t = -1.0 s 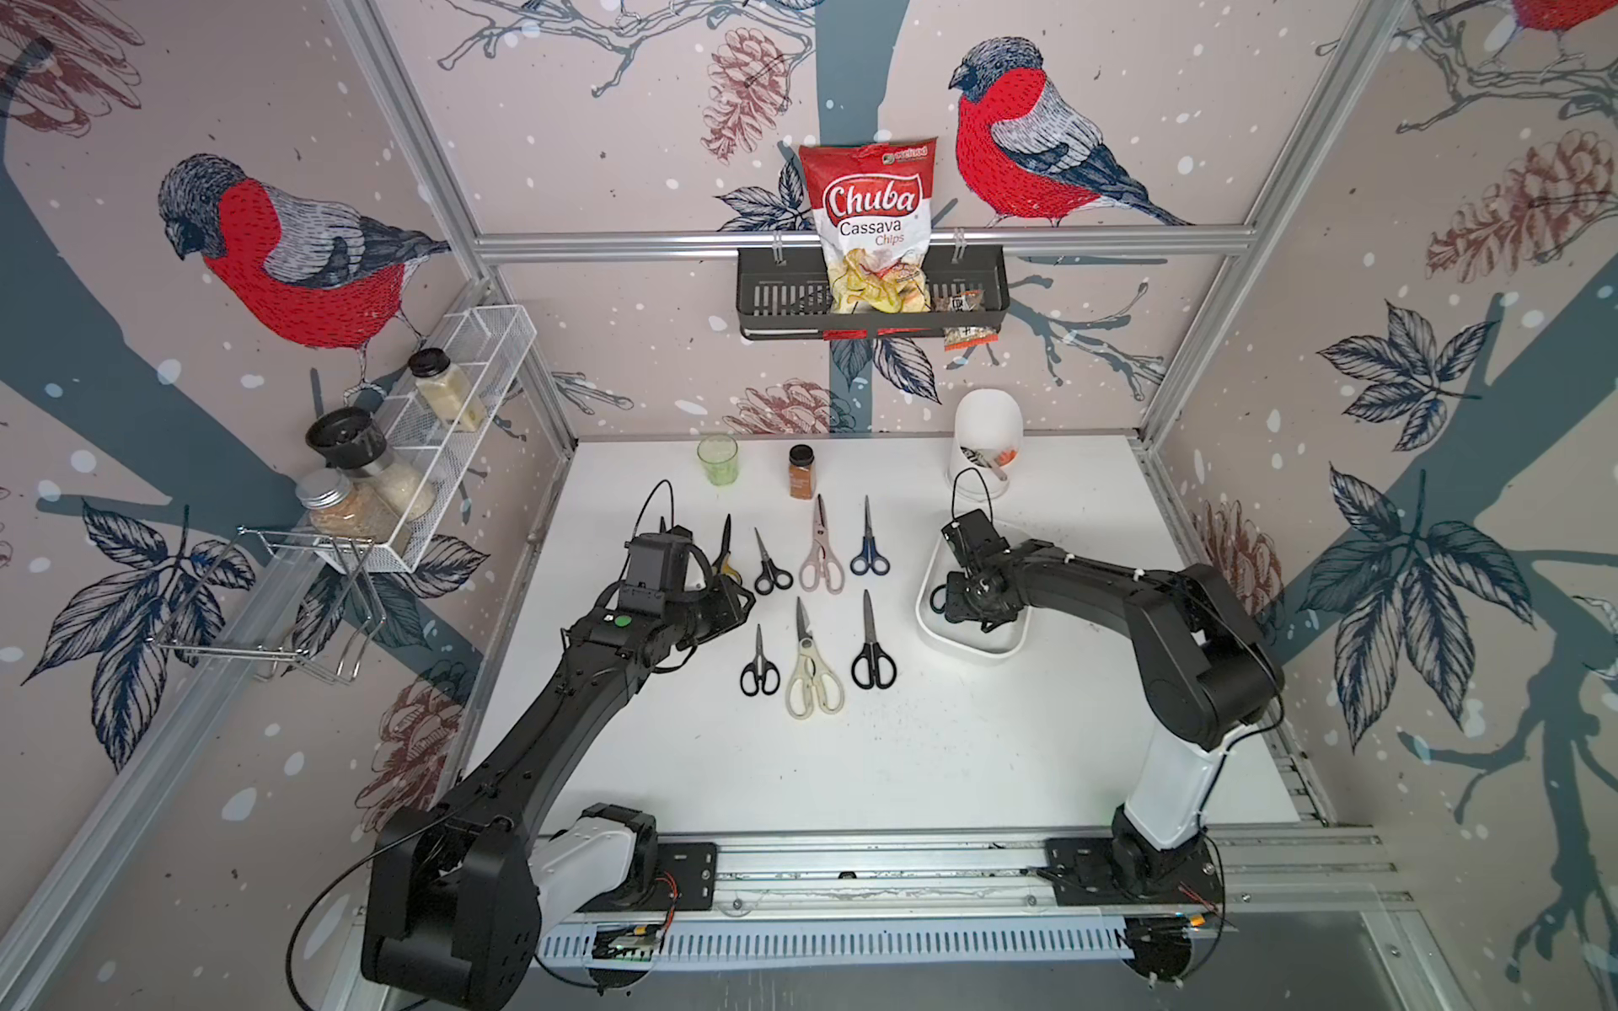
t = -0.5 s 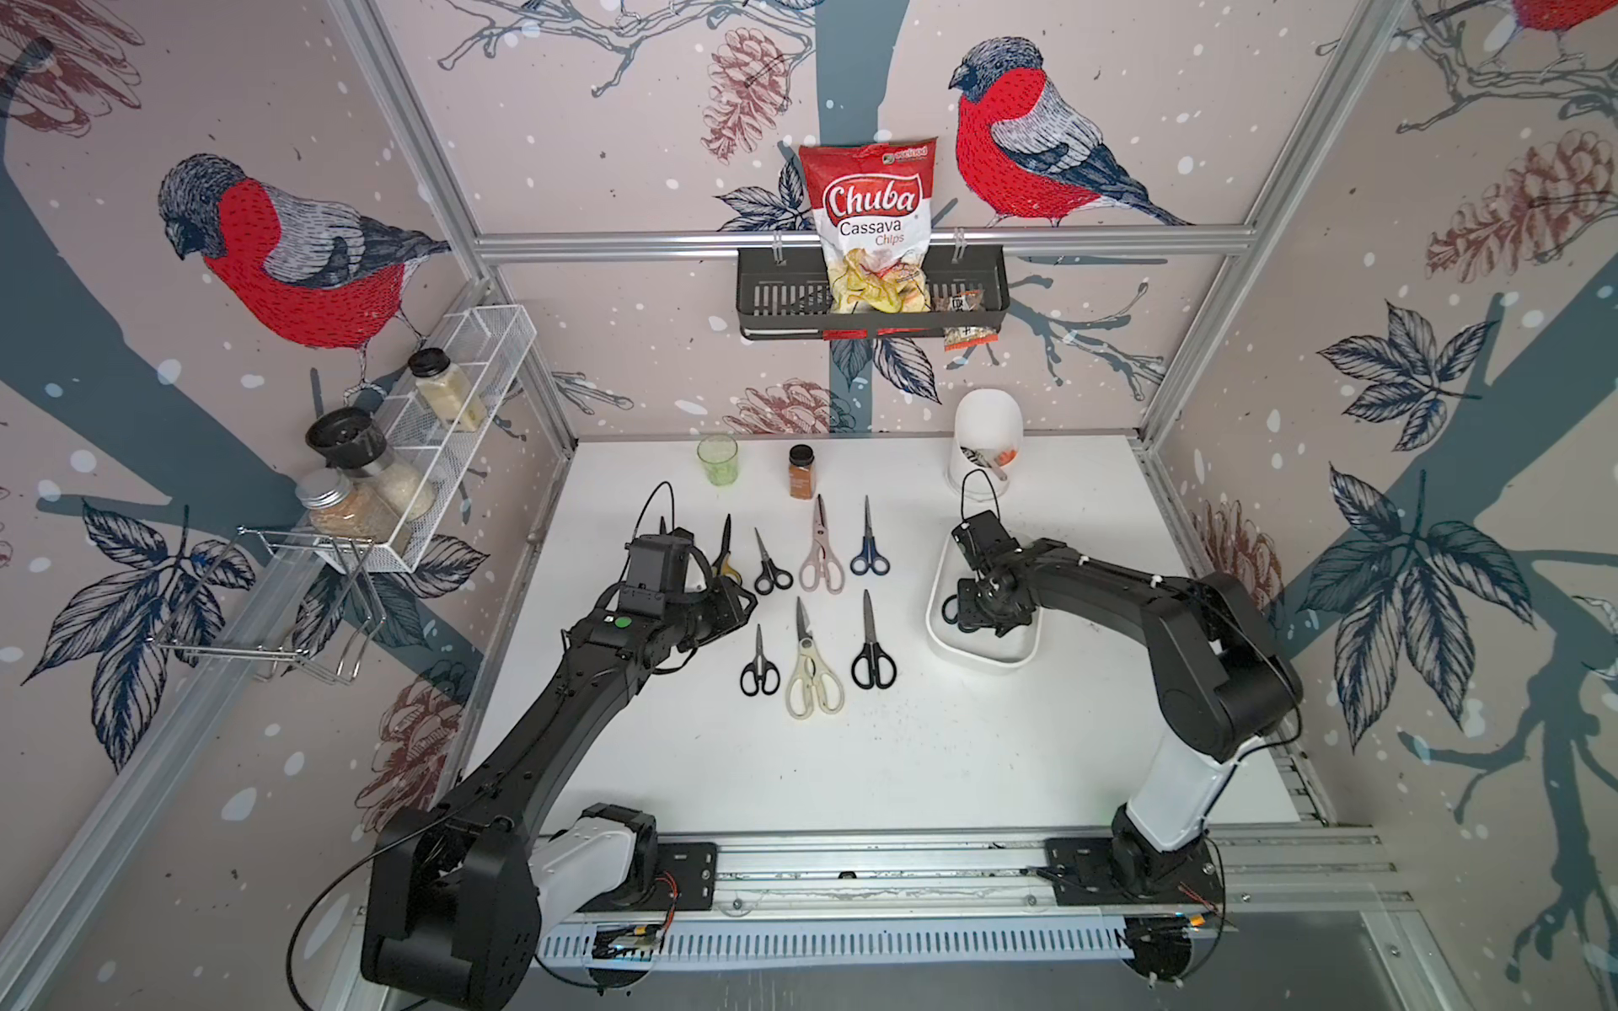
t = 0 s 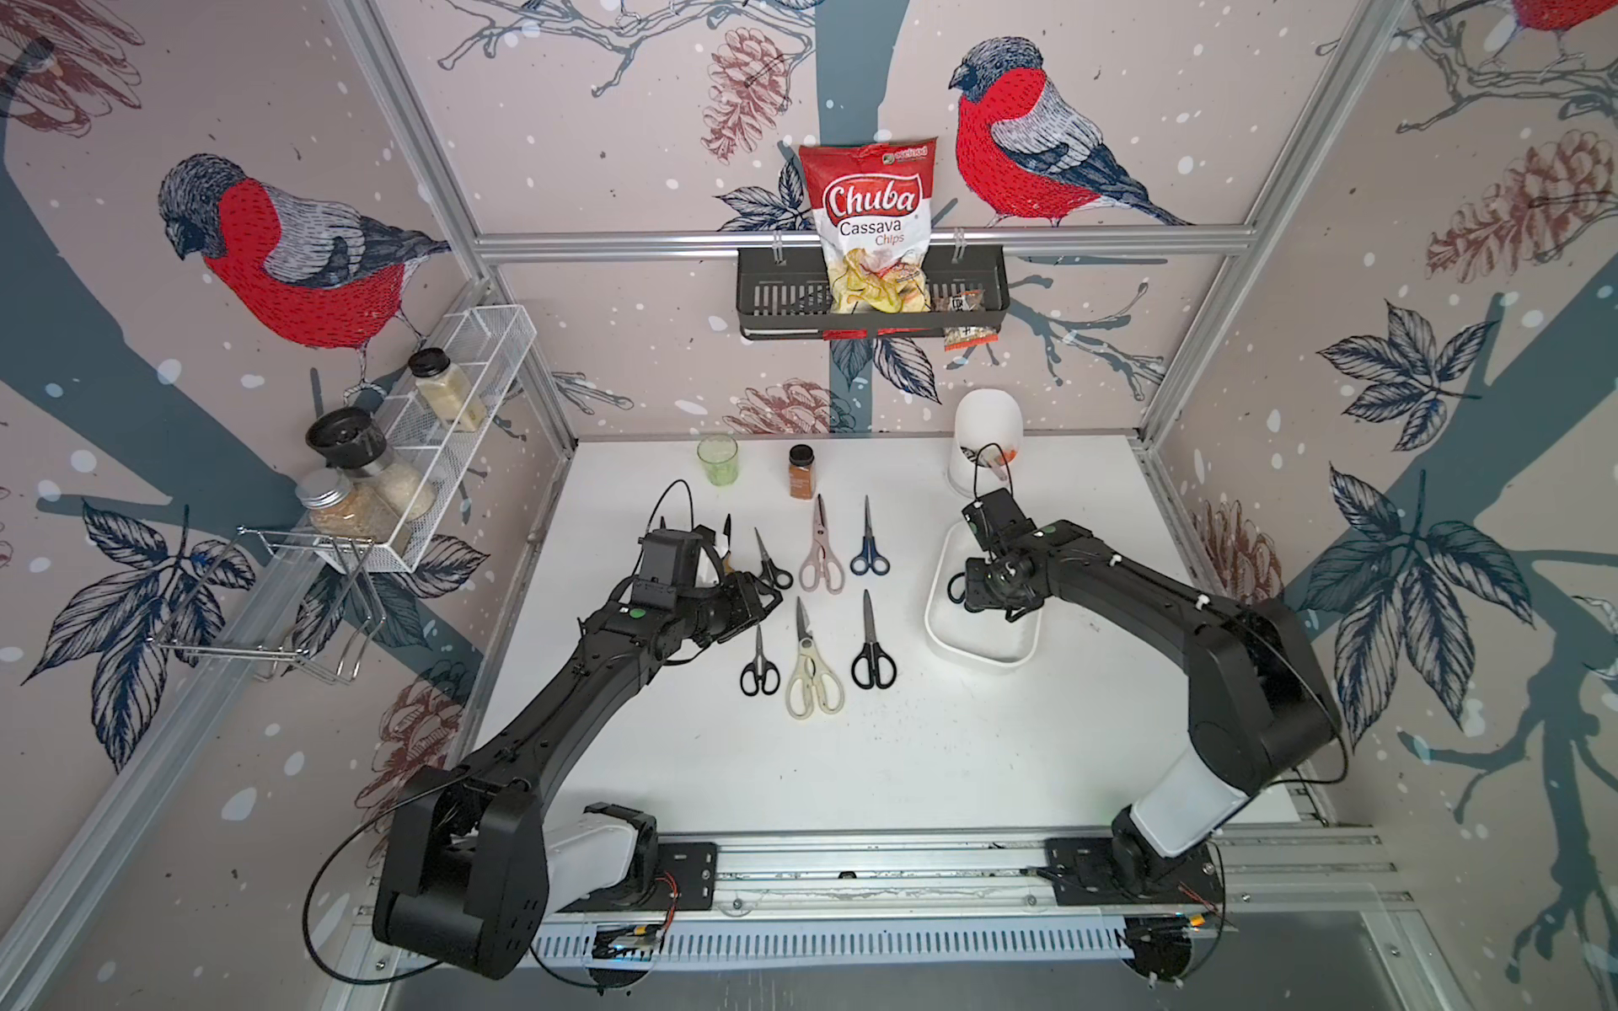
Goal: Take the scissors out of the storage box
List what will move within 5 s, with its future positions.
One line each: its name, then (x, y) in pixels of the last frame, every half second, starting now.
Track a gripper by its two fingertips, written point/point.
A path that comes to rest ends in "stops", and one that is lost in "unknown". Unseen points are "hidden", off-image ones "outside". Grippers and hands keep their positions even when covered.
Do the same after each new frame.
blue-handled scissors: (973, 586) (921, 593) (869, 600) (817, 607) (815, 611) (796, 623) (741, 650) (720, 664) (711, 667) stops
robot's left gripper: (760, 609)/(780, 597) (789, 594)/(808, 585) (792, 596)/(809, 589) (799, 596)/(804, 594) (802, 604)/(806, 602) (780, 616)/(784, 614) (723, 645)/(728, 643) (706, 665)/(711, 663) (699, 683)/(705, 680) (680, 690)/(702, 680) (664, 656)/(666, 655)
robot's right gripper: (986, 594)/(991, 594) (905, 589)/(909, 589) (837, 604)/(842, 603) (829, 610)/(833, 609) (826, 616)/(838, 613) (851, 590)/(880, 588) (858, 594)/(886, 592) (879, 592)/(907, 589) (900, 591)/(928, 589) stops

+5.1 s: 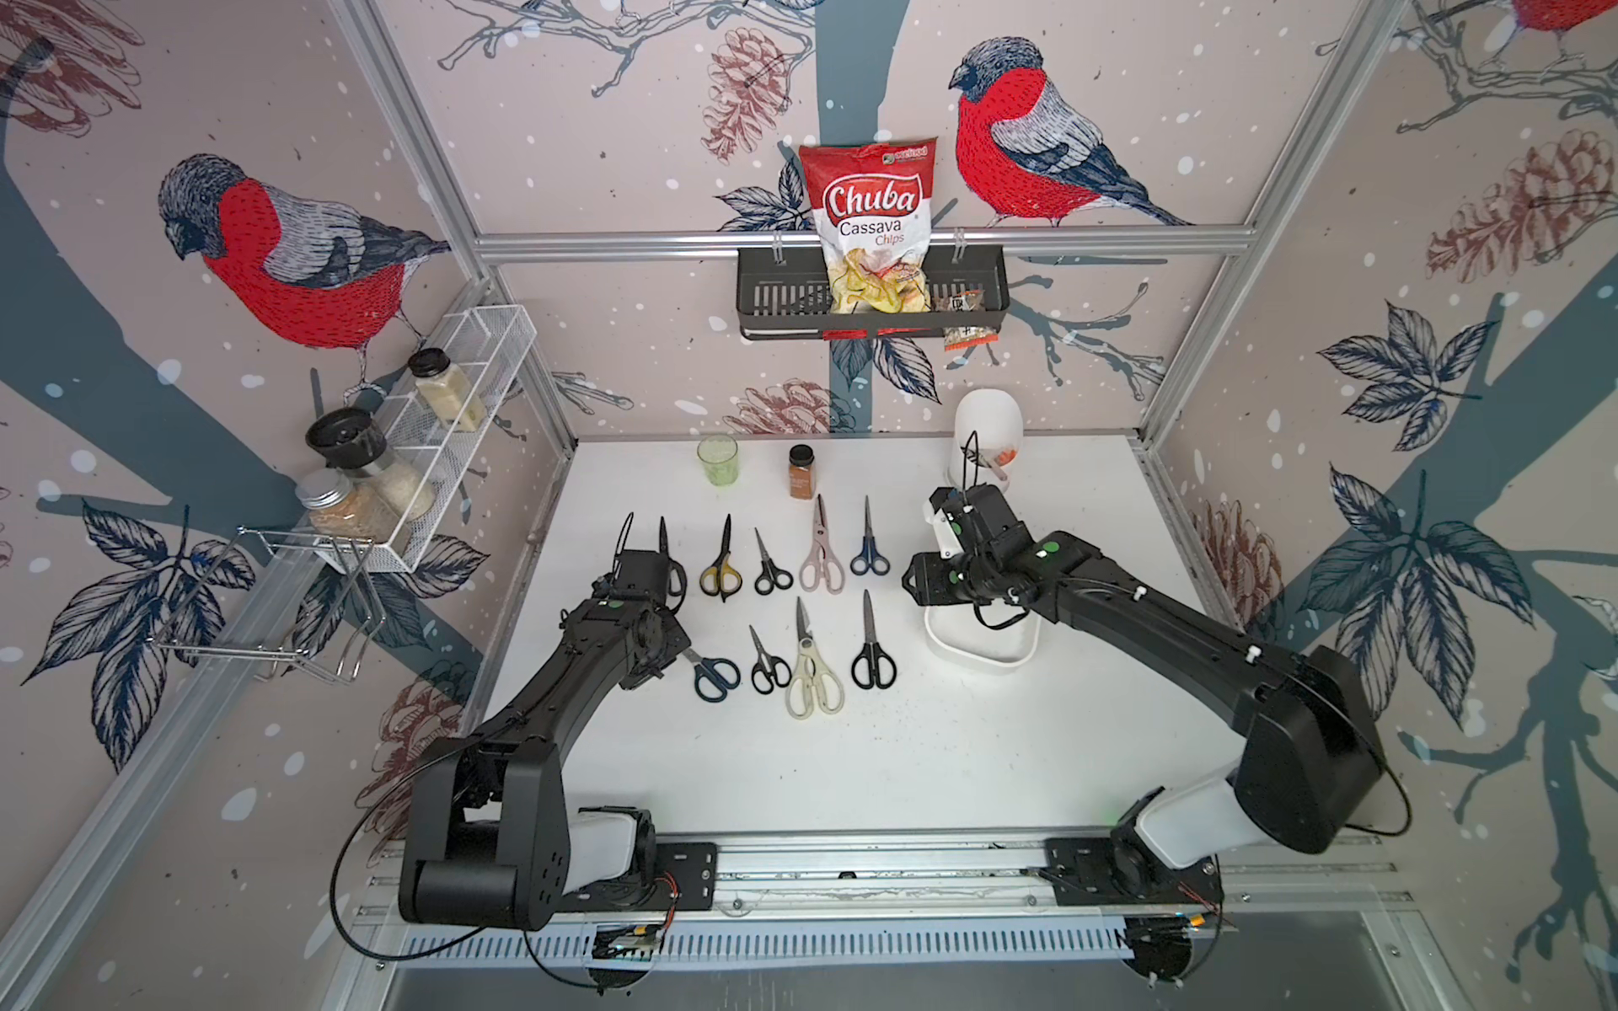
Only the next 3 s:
robot's left gripper: (654, 657)/(655, 655) (660, 645)/(661, 644) (683, 621)/(684, 620) (707, 618)/(708, 618) (661, 571)/(685, 562) (635, 579)/(660, 573) (623, 582)/(682, 574)
robot's right gripper: (904, 582)/(931, 580) (908, 580)/(935, 579) (911, 576)/(938, 577) (919, 576)/(946, 578) (1043, 582)/(1082, 590) (1099, 581)/(1151, 598) (1088, 561)/(1150, 580)

